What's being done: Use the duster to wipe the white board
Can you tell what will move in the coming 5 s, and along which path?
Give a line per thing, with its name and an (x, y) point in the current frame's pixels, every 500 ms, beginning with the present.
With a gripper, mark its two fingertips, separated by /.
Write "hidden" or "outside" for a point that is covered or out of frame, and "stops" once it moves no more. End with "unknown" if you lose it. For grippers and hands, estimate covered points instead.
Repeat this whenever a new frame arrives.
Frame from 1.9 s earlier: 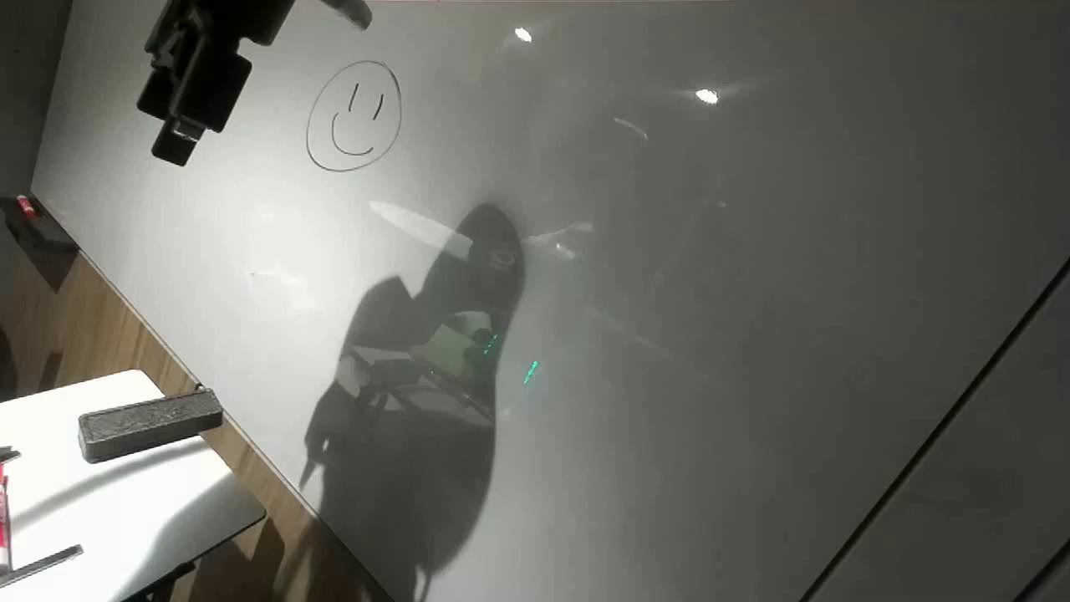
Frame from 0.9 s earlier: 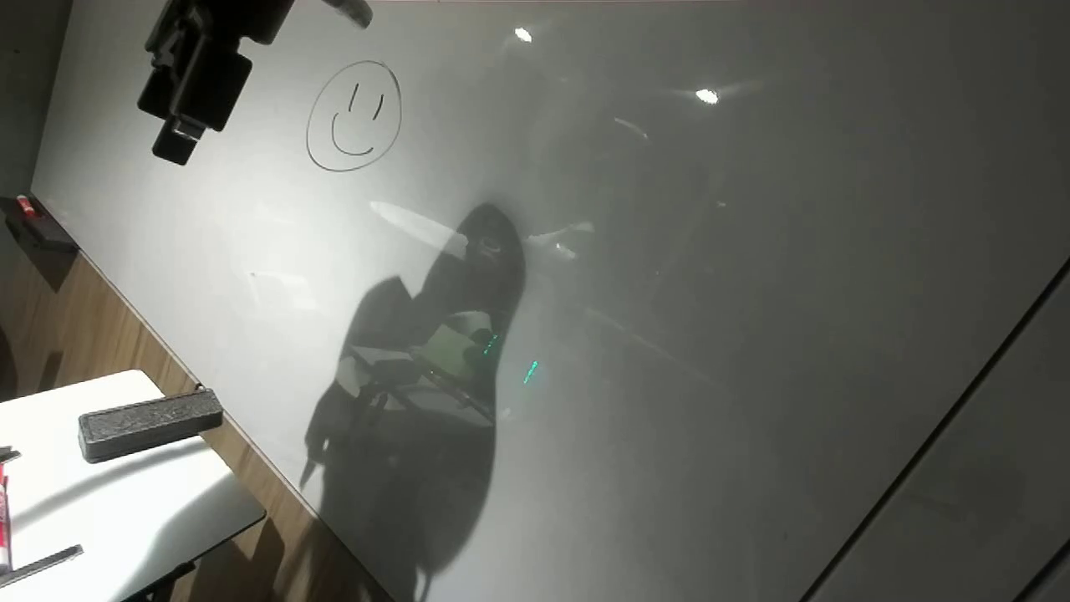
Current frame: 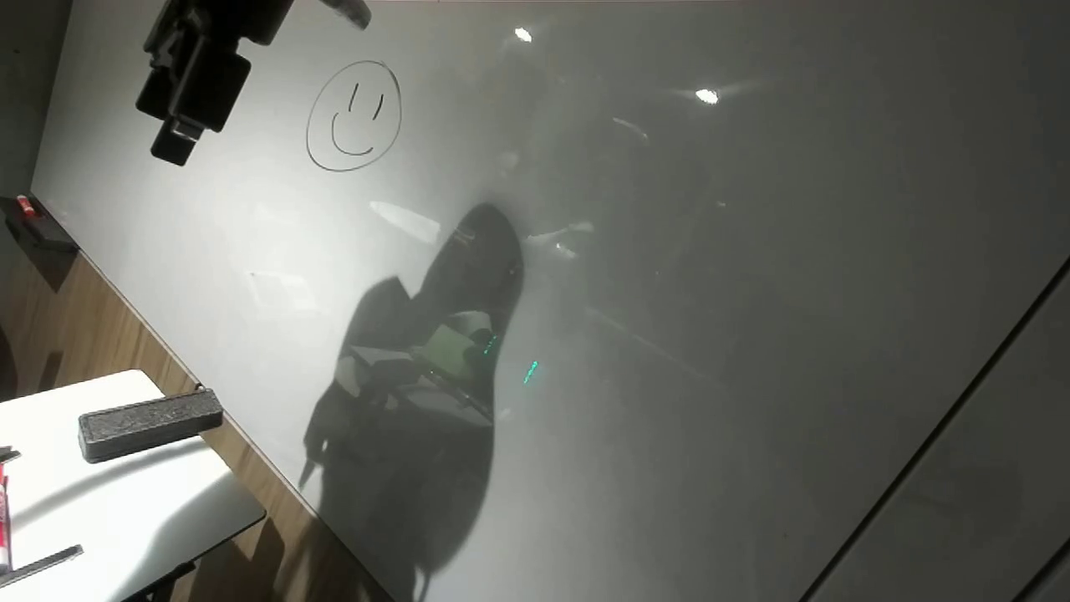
black whiteboard duster: (150, 425) (150, 425) (150, 425) (150, 425) (150, 425) (150, 425) (150, 425) (157, 399) (169, 357) (180, 314) (224, 269)
gripper: (166, 160)/(150, 119) (123, 169)/(98, 128) (119, 230)/(94, 190) (154, 293)/(130, 256) (167, 368)/(143, 331) (159, 407)/(136, 368) (170, 425)/(147, 386) (168, 429)/(150, 400) (163, 424)/(151, 402) (186, 334)/(175, 314) (258, 219)/(245, 201)

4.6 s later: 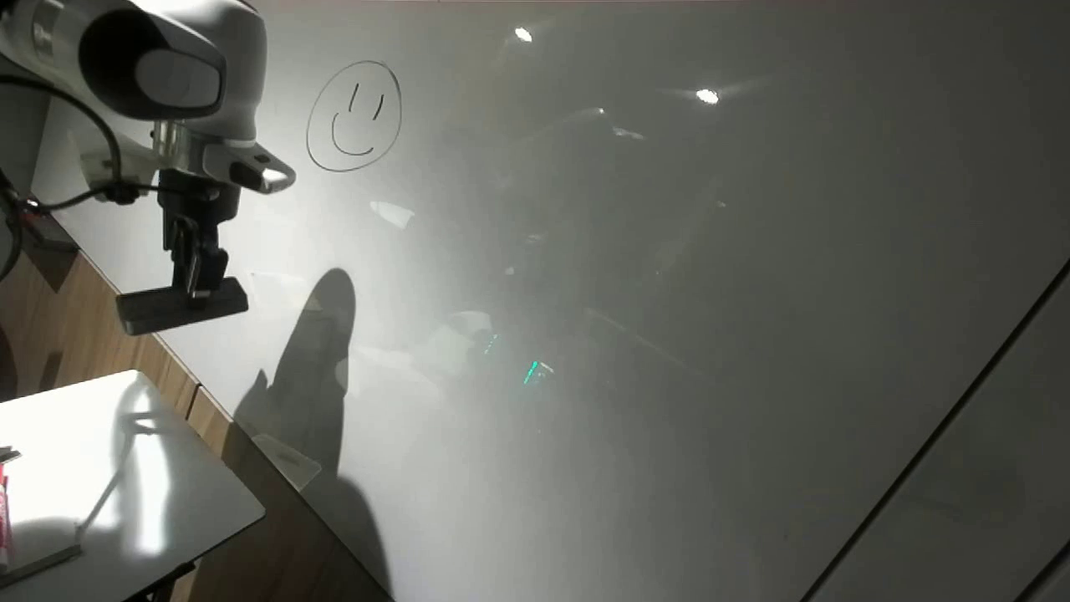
black whiteboard duster: (182, 306) (234, 259) (286, 213) (331, 172) (349, 139) (377, 103) (389, 124) (391, 180) (348, 158) (299, 127) (299, 127)
gripper: (195, 309)/(183, 290) (277, 202)/(263, 185) (317, 186)/(304, 170) (333, 171)/(319, 157) (347, 139)/(334, 127) (379, 92)/(364, 84) (392, 120)/(376, 113) (393, 187)/(377, 180) (351, 157)/(337, 149) (298, 122)/(283, 113) (301, 124)/(286, 115)

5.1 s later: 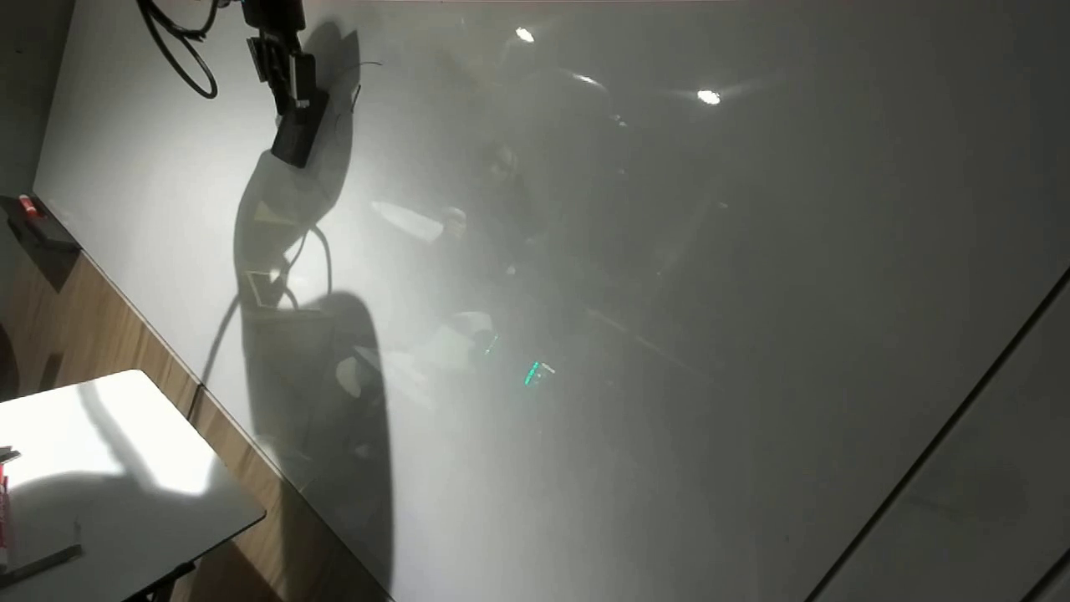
black whiteboard duster: (299, 127) (322, 109) (345, 90) (360, 76) (347, 79) (334, 82) (296, 119) (236, 185) (180, 284) (138, 375) (115, 432)
gripper: (303, 124)/(288, 116) (325, 118)/(310, 113) (349, 99)/(334, 95) (370, 57)/(354, 55) (358, 24)/(341, 22) (335, 58)/(318, 55) (325, 108)/(309, 104) (242, 175)/(223, 167) (189, 275)/(168, 266) (133, 386)/(112, 374) (136, 419)/(115, 405)

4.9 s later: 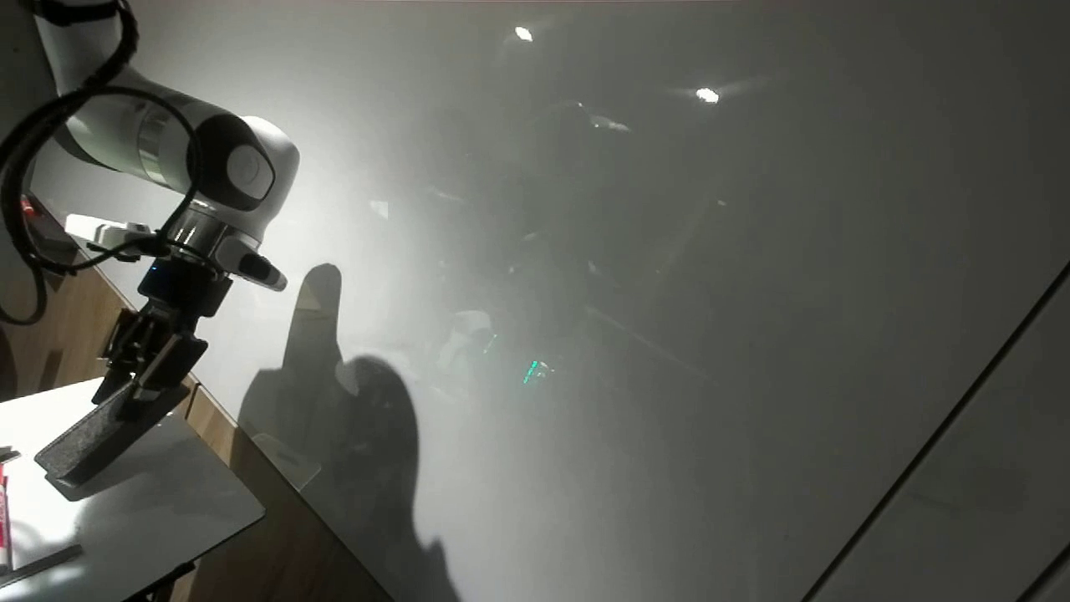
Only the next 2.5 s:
black whiteboard duster: (112, 431) (123, 433) (135, 435) (144, 437) stops
gripper: (126, 421)/(105, 408) (154, 410)/(132, 396) (165, 419)/(145, 404) (162, 429)/(142, 415) (182, 414)/(149, 389) (219, 331)/(183, 303)

